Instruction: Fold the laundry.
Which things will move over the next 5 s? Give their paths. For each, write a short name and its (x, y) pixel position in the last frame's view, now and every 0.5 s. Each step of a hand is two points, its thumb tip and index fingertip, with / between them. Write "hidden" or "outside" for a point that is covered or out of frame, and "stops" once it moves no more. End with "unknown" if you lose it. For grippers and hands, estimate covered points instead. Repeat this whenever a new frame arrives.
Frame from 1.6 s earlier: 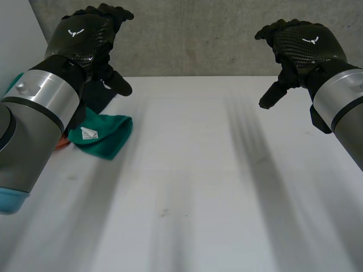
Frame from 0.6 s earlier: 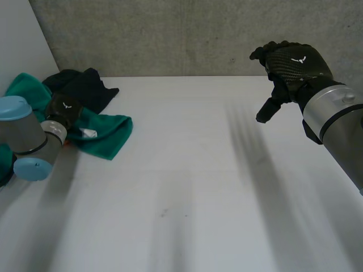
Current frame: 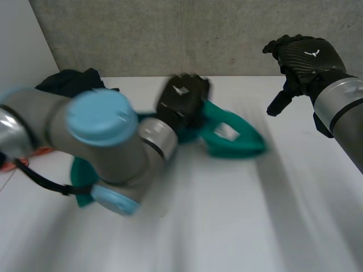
green towel: (167, 144) (170, 153) (173, 162) (175, 165) (175, 165) (175, 165) (175, 165) (175, 165) (175, 165) (176, 163) (186, 173)
left robot hand: (200, 124)/(208, 102) (156, 140)/(165, 110) (113, 156)/(122, 118) (97, 168)/(107, 126) (101, 177)/(113, 134) (104, 186)/(118, 142) (112, 179)/(126, 136) (123, 163)/(137, 122) (118, 160)/(133, 119) (122, 147)/(139, 102) (158, 142)/(177, 103)
right robot hand: (271, 113)/(264, 51) (266, 147)/(258, 90) (262, 180)/(251, 130) (258, 196)/(247, 150) (255, 199)/(244, 156) (251, 203)/(242, 163) (246, 196)/(238, 158) (240, 184)/(233, 145) (230, 172)/(222, 140) (232, 145)/(222, 129) (228, 150)/(211, 126)

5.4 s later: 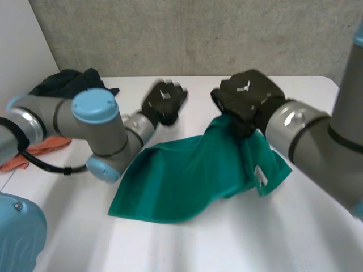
green towel: (199, 172) (224, 117) (223, 123) (222, 128) (222, 133) (223, 136) (228, 116) (228, 113) (228, 124) (223, 115) (195, 58)
left robot hand: (171, 122)/(185, 95) (151, 71)/(157, 6) (147, 94)/(152, 33) (142, 116)/(147, 61) (145, 125)/(150, 81) (159, 116)/(166, 90) (161, 117)/(170, 80) (174, 155)/(188, 117) (186, 157)/(198, 136) (174, 151)/(190, 117) (138, 88)/(148, 66)
right robot hand: (238, 135)/(221, 112) (237, 68)/(225, 45) (239, 83)/(227, 62) (240, 98)/(229, 79) (240, 105)/(227, 85) (238, 99)/(220, 76) (238, 72)/(220, 46) (239, 58)/(221, 30) (243, 69)/(226, 43) (246, 66)/(231, 41) (254, 40)/(245, 19)

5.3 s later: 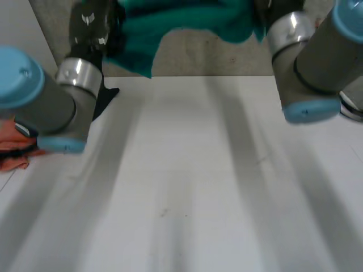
green towel: (179, 24) (185, 93) (191, 162) (192, 162) (192, 156) (209, 147) (206, 144) (204, 141) (200, 141) (199, 136) (197, 135)
left robot hand: (116, 50)/(123, 35) (118, 98)/(127, 69) (119, 146)/(132, 104) (123, 150)/(132, 125) (122, 141)/(128, 130) (107, 114)/(114, 100) (113, 117)/(119, 102) (118, 120)/(124, 104) (117, 122)/(123, 106) (96, 107)/(103, 91) (96, 87)/(104, 71)
right robot hand: (260, 24)/(253, 6) (258, 101)/(247, 81) (256, 178)/(242, 156) (259, 177)/(244, 154) (268, 165)/(252, 142) (300, 154)/(279, 129) (289, 159)/(273, 126) (277, 164)/(266, 123) (284, 161)/(278, 134) (322, 139)/(312, 122) (325, 103)/(312, 87)

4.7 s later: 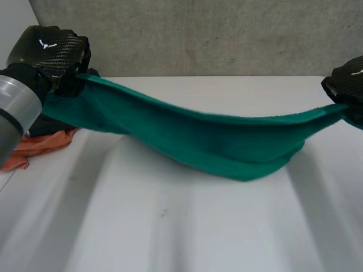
green towel: (199, 130) (196, 138) (177, 68) (155, 102) (136, 112) (136, 102) (167, 125) (192, 110) (187, 51) (194, 139) (197, 142)
left robot hand: (77, 91)/(85, 75) (109, 85)/(117, 68) (88, 26)/(92, 10) (108, 77)/(116, 56) (91, 48)/(102, 21) (78, 42)/(90, 18) (73, 77)/(84, 54) (103, 68)/(111, 52) (98, 45)/(104, 28) (111, 169)/(121, 154) (118, 147)/(127, 134)
right robot hand: (353, 120)/(336, 102) (306, 92)/(296, 76) (323, 3)/(315, 0) (256, 137)/(248, 91) (192, 151)/(186, 105) (208, 142)/(202, 106) (292, 97)/(278, 75) (299, 64)/(289, 50) (291, 44)/(283, 28) (284, 167)/(269, 149) (286, 145)/(274, 130)

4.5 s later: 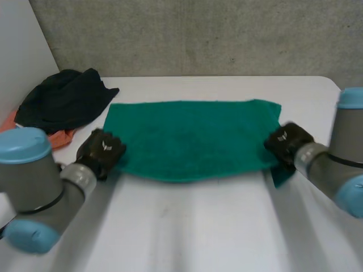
green towel: (194, 139) (197, 142) (201, 144) (201, 149) (200, 155) (200, 161) (204, 147) (205, 140) (204, 139) (207, 140) (215, 141)
left robot hand: (111, 169)/(121, 154) (118, 147)/(127, 134) (126, 125)/(133, 113) (120, 139)/(127, 127) (110, 162)/(119, 148) (100, 186)/(111, 170) (123, 137)/(130, 123) (131, 112)/(139, 81) (125, 117)/(136, 67) (127, 146)/(133, 93) (128, 144)/(134, 90)
right robot hand: (284, 167)/(269, 149) (286, 145)/(274, 130) (289, 123)/(280, 111) (303, 137)/(289, 124) (319, 161)/(300, 144) (336, 184)/(311, 164) (303, 134)/(290, 120) (287, 104)/(280, 84) (303, 115)/(295, 71) (309, 166)/(299, 135) (324, 151)/(316, 133)

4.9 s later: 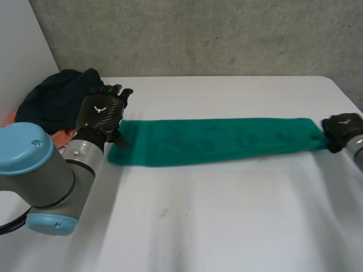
green towel: (217, 141) (211, 144) (204, 148) (201, 149) (200, 149) (214, 153) (211, 156) (202, 156) stops
left robot hand: (125, 145)/(131, 91) (138, 140)/(145, 86) (150, 135)/(159, 81) (154, 133)/(163, 82) (145, 134)/(151, 92) (143, 137)/(151, 92) (145, 130)/(152, 79) (166, 150)/(173, 99) (187, 171)/(201, 119) (186, 160)/(213, 105) (186, 155)/(219, 97)
right robot hand: (332, 150)/(325, 135) (291, 153)/(281, 127) (250, 156)/(237, 118) (231, 161)/(217, 121) (243, 169)/(233, 141) (266, 166)/(255, 144) (220, 168)/(204, 146) (205, 171)/(192, 141) (229, 176)/(222, 134) (231, 187)/(228, 143) (222, 192)/(221, 150)

